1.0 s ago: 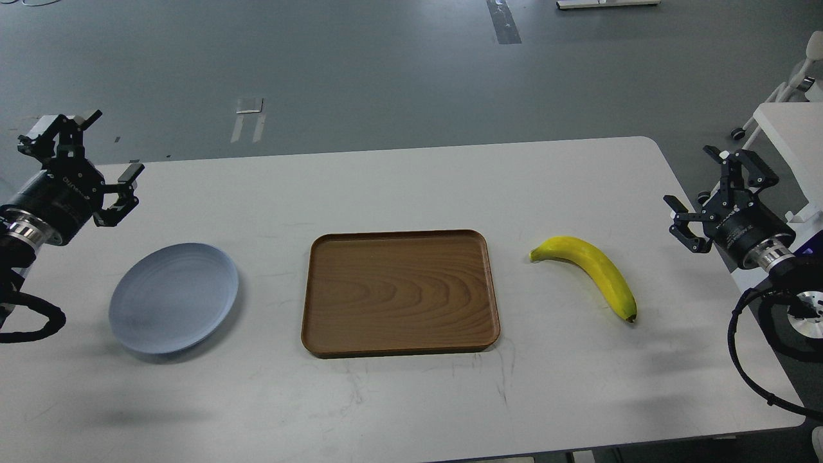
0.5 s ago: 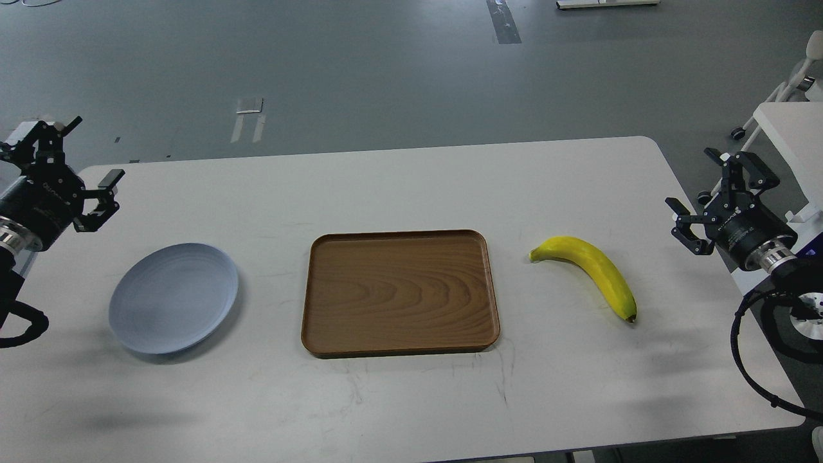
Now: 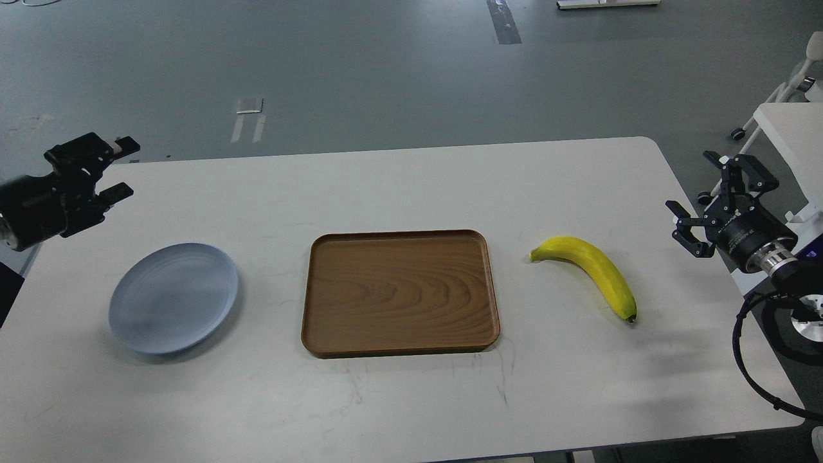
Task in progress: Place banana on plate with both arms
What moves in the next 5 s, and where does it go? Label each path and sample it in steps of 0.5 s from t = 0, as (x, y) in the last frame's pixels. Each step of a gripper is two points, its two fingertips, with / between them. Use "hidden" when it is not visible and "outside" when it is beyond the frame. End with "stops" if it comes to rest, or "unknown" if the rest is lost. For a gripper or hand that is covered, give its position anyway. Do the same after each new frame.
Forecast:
light blue plate: (174, 298) (174, 298) (174, 298) (174, 298) (175, 297) (190, 278) (249, 224) (374, 259) (413, 278) (417, 286) (417, 287)
robot's left gripper: (121, 136)/(121, 181) (167, 230)/(124, 225) (135, 271)/(89, 272) (139, 291)/(99, 294) (132, 293)/(132, 293) (131, 281)/(131, 281) (213, 197)/(213, 197) (345, 226)/(345, 226) (380, 246)/(380, 246) (394, 253)/(359, 240) (357, 127)/(345, 166)
robot's right gripper: (716, 155)/(677, 201) (716, 158)/(678, 204) (715, 163)/(677, 209) (715, 164)/(677, 209) (717, 161)/(679, 207) (718, 160)/(680, 206) (726, 157)/(688, 202) (752, 160)/(713, 205) stops

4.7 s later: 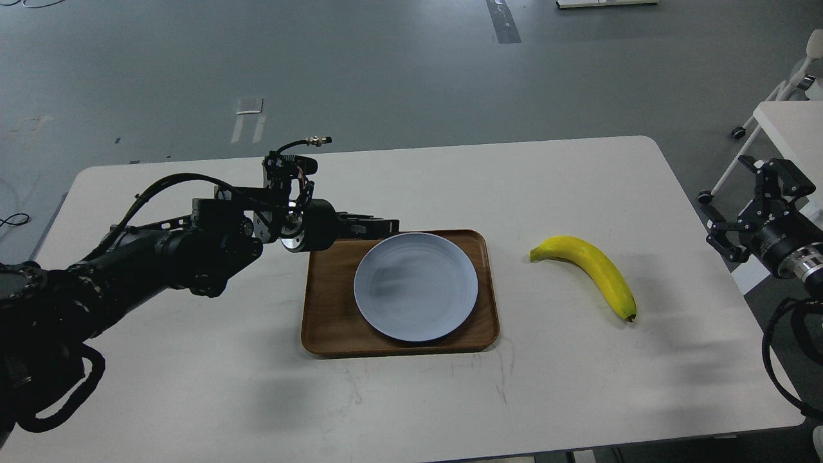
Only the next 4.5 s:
yellow banana: (590, 271) (590, 271) (590, 271) (590, 271) (590, 271) (584, 260) (515, 237) (429, 242) (414, 273) (414, 277)
robot's left gripper: (401, 228)/(366, 223) (251, 98)/(271, 148) (157, 138)/(193, 182) (169, 140)/(203, 184) (170, 140)/(204, 184) (170, 138)/(204, 182) (167, 134)/(202, 178) stops
robot's right gripper: (753, 160)/(714, 206) (750, 161)/(711, 206) (714, 164)/(710, 210) (613, 247)/(650, 252) (593, 275)/(629, 269) (595, 278)/(599, 277) (525, 205)/(528, 203) (421, 259)/(425, 255) (411, 280)/(443, 255) (453, 141)/(488, 151)

